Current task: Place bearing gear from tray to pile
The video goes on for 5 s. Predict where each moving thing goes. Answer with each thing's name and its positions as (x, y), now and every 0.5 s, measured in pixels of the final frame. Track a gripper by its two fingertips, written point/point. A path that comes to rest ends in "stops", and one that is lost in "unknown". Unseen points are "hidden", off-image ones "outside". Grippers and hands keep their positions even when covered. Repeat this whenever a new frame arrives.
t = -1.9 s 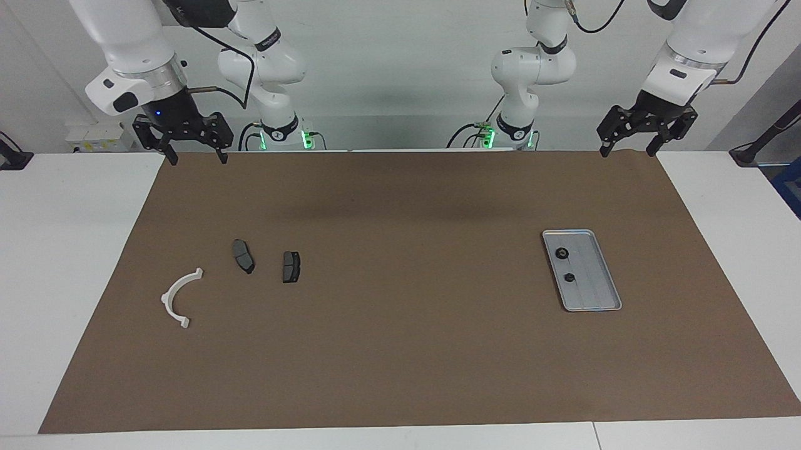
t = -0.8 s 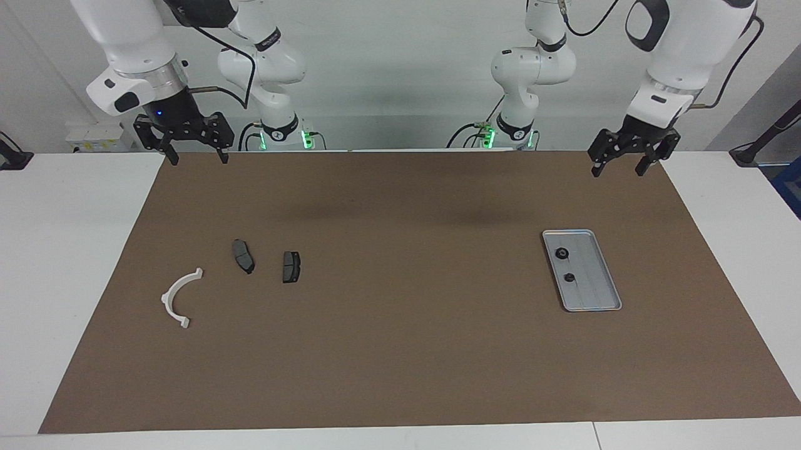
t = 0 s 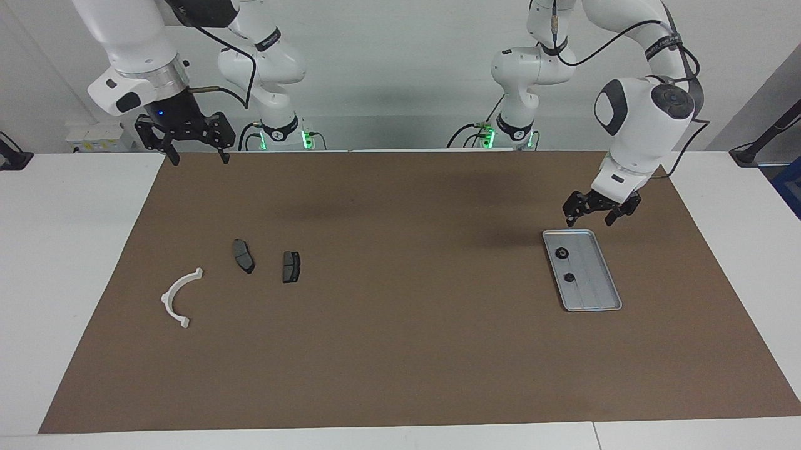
larger black bearing gear: (562, 252) (562, 252) (562, 252) (562, 252) (562, 252) (562, 252) (562, 252) (549, 247) (479, 243) (429, 245) (428, 251)
robot's left gripper: (563, 236)/(597, 235) (554, 243)/(586, 242) (551, 247)/(582, 246) (549, 249)/(581, 248) (549, 251)/(580, 250) (553, 253)/(573, 252) (557, 253)/(569, 253) (542, 247)/(554, 246) (435, 232)/(447, 229) (424, 247)/(435, 245) (422, 253)/(433, 250)

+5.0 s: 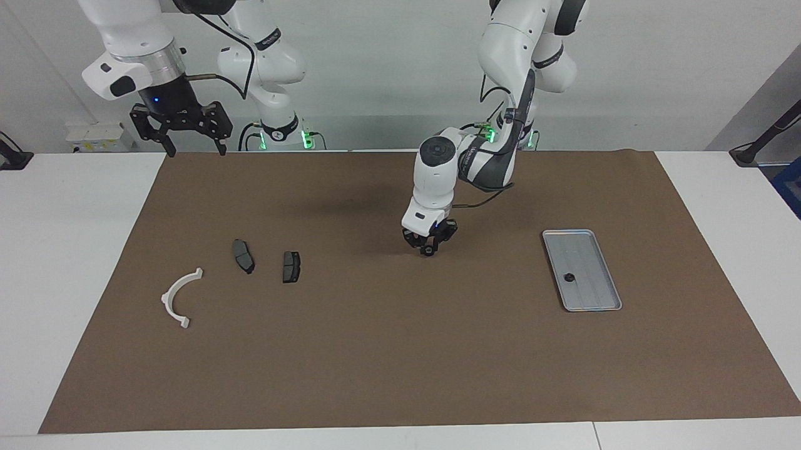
smaller black bearing gear: (569, 278) (569, 278) (569, 278) (569, 278) (569, 278) (569, 278) (569, 278) (569, 278) (569, 278) (582, 270) (587, 264)
robot's left gripper: (422, 253)/(433, 250) (422, 254)/(433, 251) (416, 255)/(442, 249) (494, 267)/(521, 261) (586, 260)/(615, 257) (572, 269)/(599, 268) (570, 281)/(594, 280) (564, 278)/(587, 277) (566, 278)/(578, 277) (575, 274)/(584, 273) (588, 263)/(597, 262)
robot's right gripper: (174, 154)/(221, 152) (175, 155)/(222, 153) (178, 156)/(224, 154) (217, 174)/(260, 175) (305, 202)/(342, 207) (370, 224)/(403, 233) (407, 241)/(438, 251) (408, 252)/(439, 263) (413, 247)/(443, 257) (414, 245)/(441, 254) (420, 250)/(433, 254)

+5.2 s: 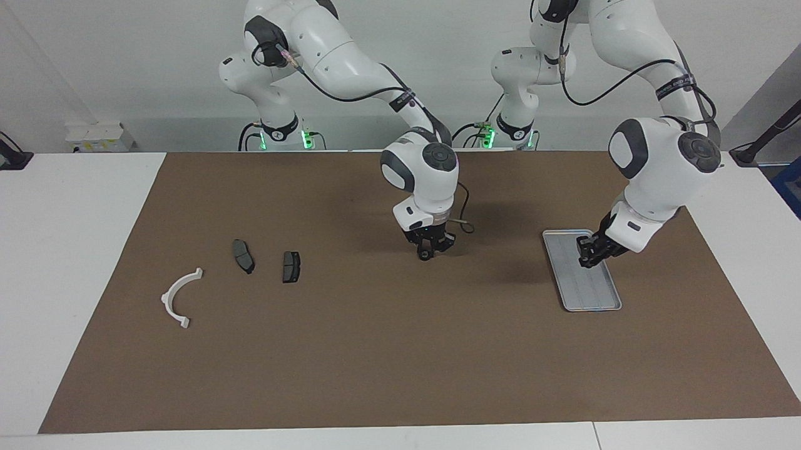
larger black bearing gear: (425, 254) (420, 256) (353, 271) (266, 282) (224, 305) (227, 323) stops
smaller black bearing gear: (586, 262) (532, 260) (509, 255) (448, 243) (426, 247) (416, 253) stops
robot's left gripper: (586, 263)/(594, 262) (530, 261)/(539, 259) (515, 259)/(524, 257) (433, 244)/(442, 242) (420, 256)/(428, 254) (412, 256)/(419, 254) (413, 256)/(421, 254) (425, 262)/(445, 255) (541, 259)/(564, 252) (641, 229)/(670, 221) (643, 185)/(679, 176)
robot's right gripper: (421, 252)/(432, 255) (416, 254)/(427, 257) (343, 265)/(357, 268) (228, 287)/(244, 285) (216, 313)/(231, 311) (221, 323)/(235, 321) (212, 323)/(244, 319) (213, 298)/(254, 292) (323, 249)/(361, 256) (384, 238)/(419, 245) (406, 249)/(438, 256)

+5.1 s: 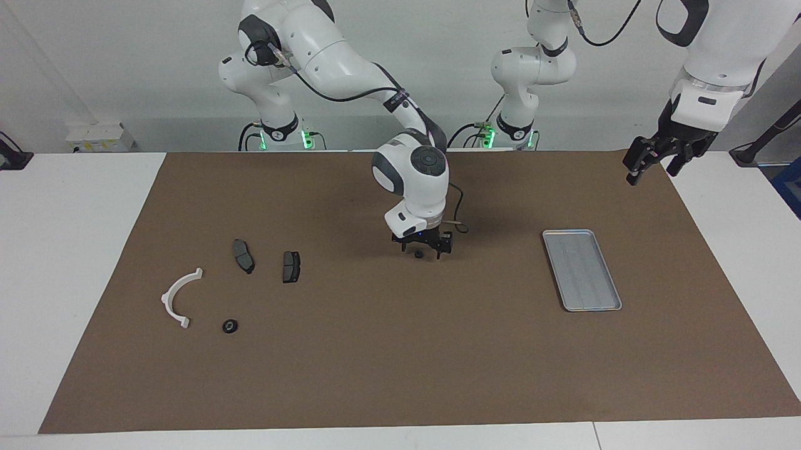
smaller black bearing gear: (418, 254) (418, 254) (418, 254) (417, 254) (400, 255) (336, 274) (281, 302) (266, 319) stops
robot's left gripper: (637, 182)/(674, 173) (621, 167)/(658, 158) (620, 164)/(660, 156) (619, 162)/(659, 154) (621, 162)/(662, 154) (620, 163)/(661, 156) (617, 163)/(659, 157) stops
robot's right gripper: (405, 250)/(437, 257) (402, 252)/(432, 260) (404, 252)/(429, 259) (414, 255)/(422, 257) (403, 253)/(411, 255) (312, 279)/(322, 279) (262, 311)/(271, 310) (261, 321)/(271, 320) (259, 321)/(277, 318) (246, 319)/(284, 315) (233, 317)/(272, 314)

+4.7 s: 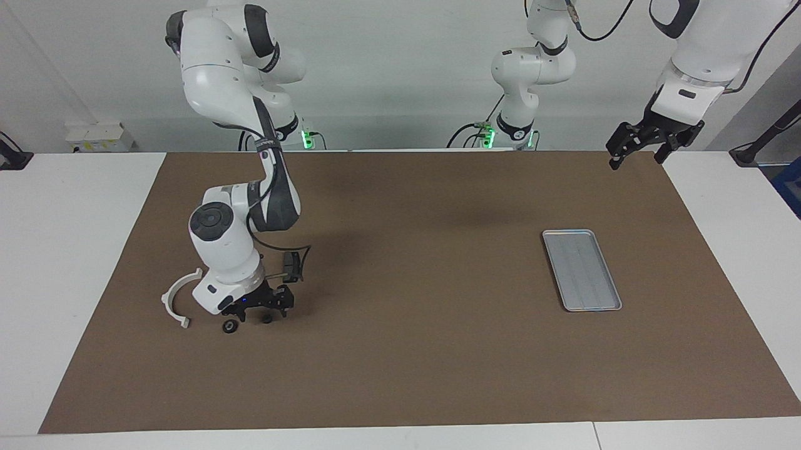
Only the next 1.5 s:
robot's right gripper: (243, 318)/(281, 314) (219, 309)/(259, 308) (193, 233)/(237, 233) (176, 140)/(224, 141)

